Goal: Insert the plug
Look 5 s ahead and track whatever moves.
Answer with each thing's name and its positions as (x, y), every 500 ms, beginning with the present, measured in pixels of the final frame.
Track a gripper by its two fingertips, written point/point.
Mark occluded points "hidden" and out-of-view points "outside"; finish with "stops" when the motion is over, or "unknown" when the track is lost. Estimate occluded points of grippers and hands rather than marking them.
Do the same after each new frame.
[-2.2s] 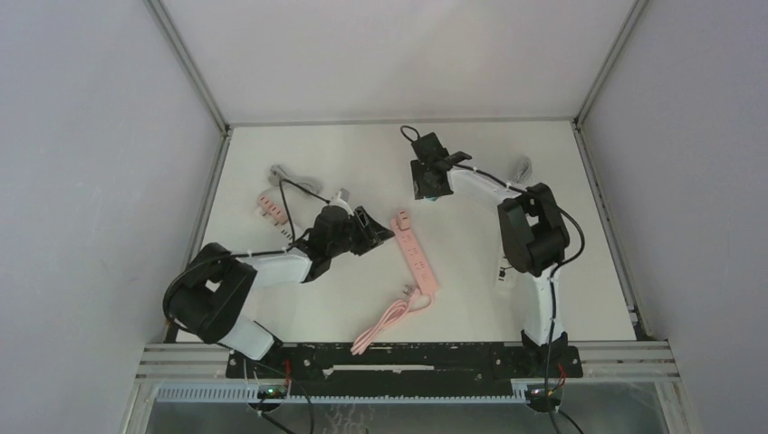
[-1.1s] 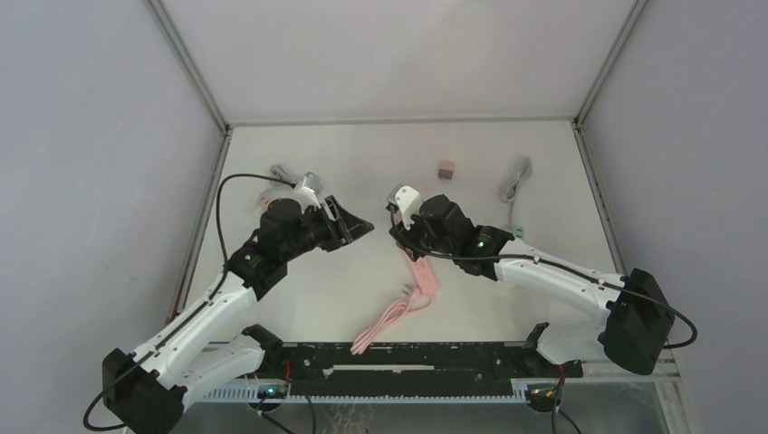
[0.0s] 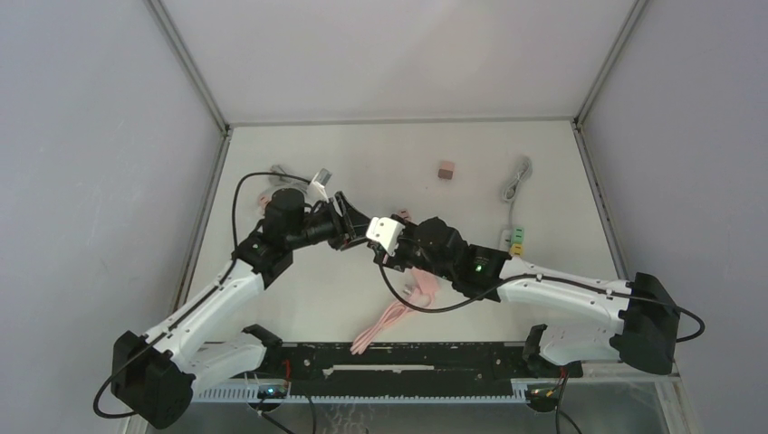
robot's left gripper: (376, 234)/(384, 228) (378, 230)/(383, 225) (378, 230)/(382, 226) (378, 232)/(381, 228) (372, 234)/(375, 230) (359, 231)/(361, 225) (356, 228)/(357, 221) (356, 230)/(356, 223) (353, 235)/(355, 222) (345, 238)/(355, 224) (361, 239)/(375, 230)
robot's right gripper: (377, 250)/(385, 229) (375, 248)/(383, 227) (374, 248)/(382, 227) (373, 249)/(380, 228) (368, 252)/(380, 219) (366, 244)/(378, 213) (360, 251)/(368, 223) (358, 237)/(361, 226) (364, 241)/(367, 231) (386, 241)/(390, 231) (412, 240)/(420, 233)

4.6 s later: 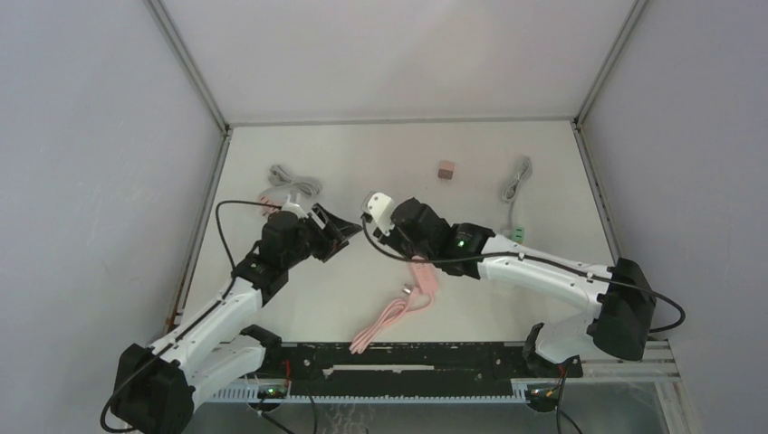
robot's left gripper: (348, 240)/(359, 227) (366, 242)/(380, 233) (387, 235)/(400, 226) (394, 239)/(402, 233) (398, 238)/(403, 234) stops
robot's right gripper: (393, 237)/(398, 228) (417, 242)/(425, 236) (423, 242)/(431, 238) (421, 239)/(429, 235) (416, 242)/(424, 239) stops

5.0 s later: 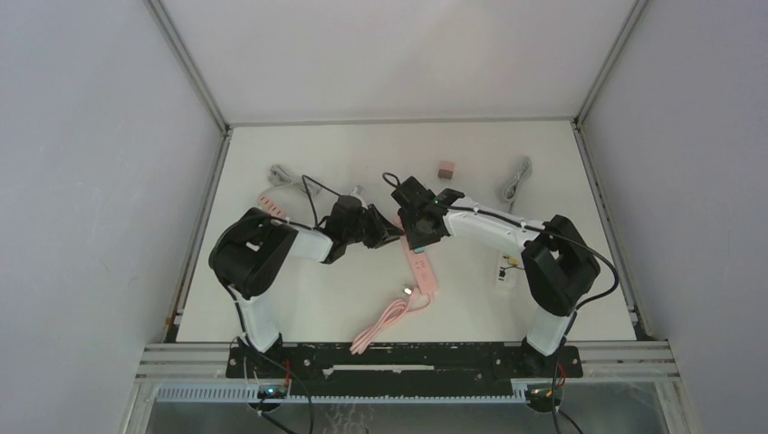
robot's right gripper: (414, 246)/(423, 243) (414, 248)/(423, 246) (413, 250)/(422, 247) (412, 250)/(421, 247) (413, 250)/(422, 247) (413, 252)/(421, 249) (412, 251)/(421, 248) (401, 253)/(426, 245) (411, 267)/(438, 258) (408, 253)/(432, 247) (409, 242)/(421, 239)

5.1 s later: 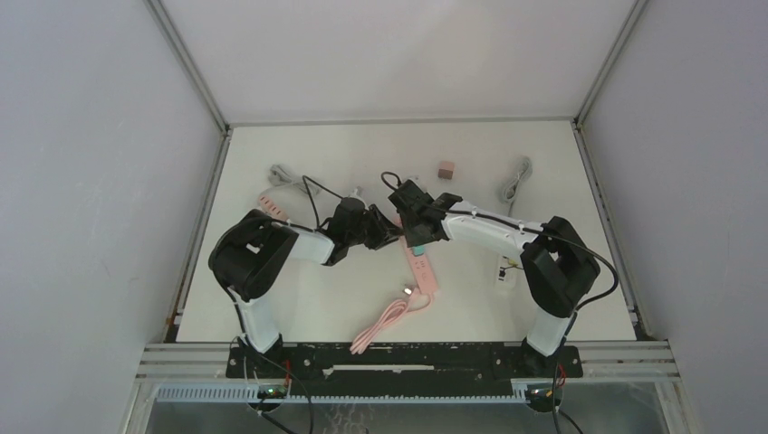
teal plug adapter: (416, 248) (416, 248) (416, 248) (416, 248) hidden hidden hidden (402, 225) stops
pink power strip: (414, 254) (414, 254) (414, 254) (414, 254) (414, 253) (407, 243) (401, 234) stops
robot's left gripper: (399, 237)/(404, 233) (399, 237)/(404, 233) (399, 237)/(404, 233) (393, 241)/(400, 236) (371, 234)/(383, 226) (323, 230)/(342, 221) (270, 217)/(304, 210) (251, 223)/(287, 213) (251, 223)/(287, 214) (257, 224)/(293, 215) (259, 225)/(296, 217)
robot's right gripper: (412, 242)/(419, 240) (414, 241)/(418, 240) (405, 244)/(425, 237) (411, 257)/(438, 248) (407, 267)/(430, 259) (407, 260)/(422, 255) (386, 241)/(410, 232) (384, 217)/(414, 207) (420, 181)/(450, 178) (434, 172)/(461, 173) (440, 171)/(457, 172)

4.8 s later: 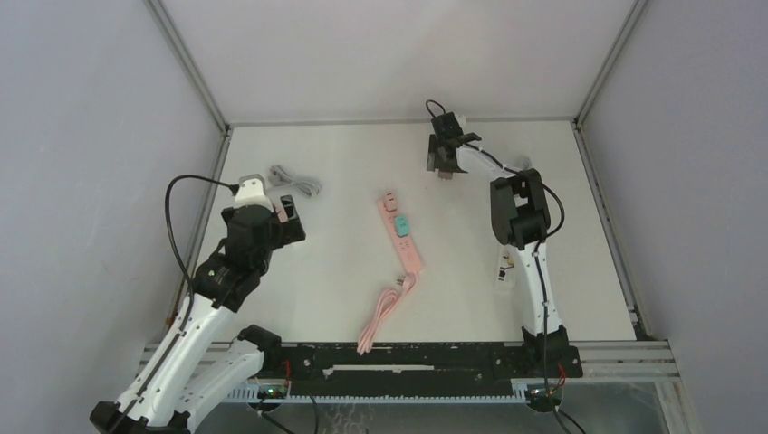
pink plug adapter: (445, 170) (449, 181) (454, 201) hidden (426, 222) (414, 226) (404, 228) (399, 232) (390, 236) (375, 236) (364, 234)
robot's left gripper: (259, 224)/(295, 216) (262, 224)/(299, 216) (273, 222)/(308, 217) (312, 227)/(337, 221) (351, 225)/(370, 220) (379, 232)/(395, 228) (389, 233)/(400, 230) (395, 235)/(401, 234) (389, 237)/(394, 236) (358, 226)/(365, 224) (358, 231)/(365, 229)
robot's right gripper: (437, 168)/(459, 170) (446, 180)/(459, 181) (444, 201)/(458, 201) (428, 213)/(443, 211) (421, 228)/(436, 223) (403, 232)/(417, 223) (392, 238)/(405, 227) (388, 243)/(399, 231) (386, 247)/(403, 230) (406, 245)/(426, 237) (413, 253)/(426, 254)

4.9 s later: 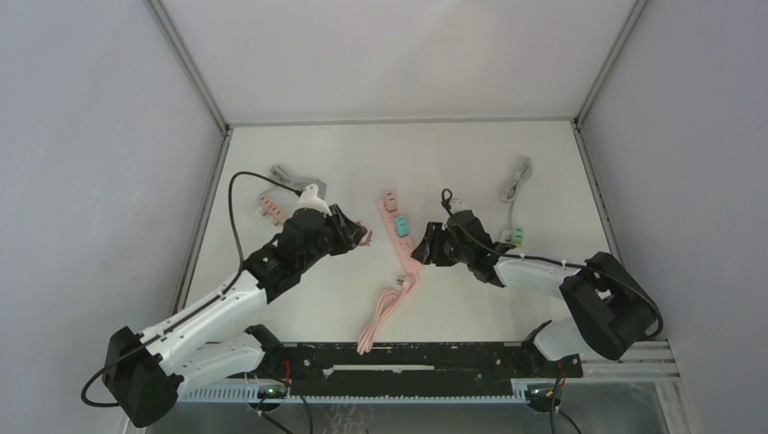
teal plug adapter: (402, 225) (395, 227) (384, 228) stops
pink power strip: (400, 233) (392, 234) (382, 235) stops
robot's left gripper: (357, 231)/(364, 229) (364, 234)/(370, 232) (365, 238)/(372, 236) (364, 240)/(371, 237) (365, 240)/(372, 238) (371, 237)/(378, 236) (373, 236)/(381, 236) stops
robot's right gripper: (413, 253)/(426, 254) (401, 260)/(408, 261) (383, 266)/(388, 267) stops

